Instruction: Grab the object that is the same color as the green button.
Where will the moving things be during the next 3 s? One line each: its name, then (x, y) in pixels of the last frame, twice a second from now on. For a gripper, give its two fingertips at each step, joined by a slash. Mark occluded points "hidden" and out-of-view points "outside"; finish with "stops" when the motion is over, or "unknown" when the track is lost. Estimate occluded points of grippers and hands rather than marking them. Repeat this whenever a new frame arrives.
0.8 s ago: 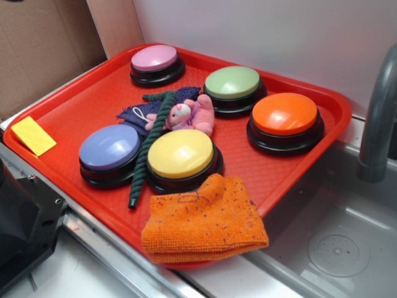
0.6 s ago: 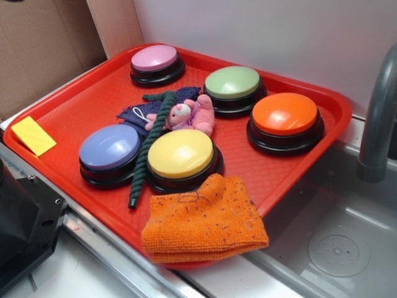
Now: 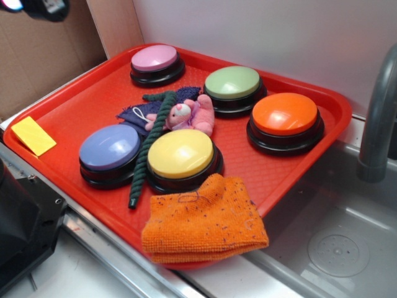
dark green rope: (152, 139) (152, 139) (152, 139) (152, 140) (152, 140) (141, 125) (130, 110)
robot's right gripper: (28, 14)/(61, 20) (92, 48)/(131, 49) (131, 82)/(171, 78) (150, 101)/(192, 94) (163, 108)/(200, 103) (171, 110)/(189, 108) (151, 82)/(164, 83)

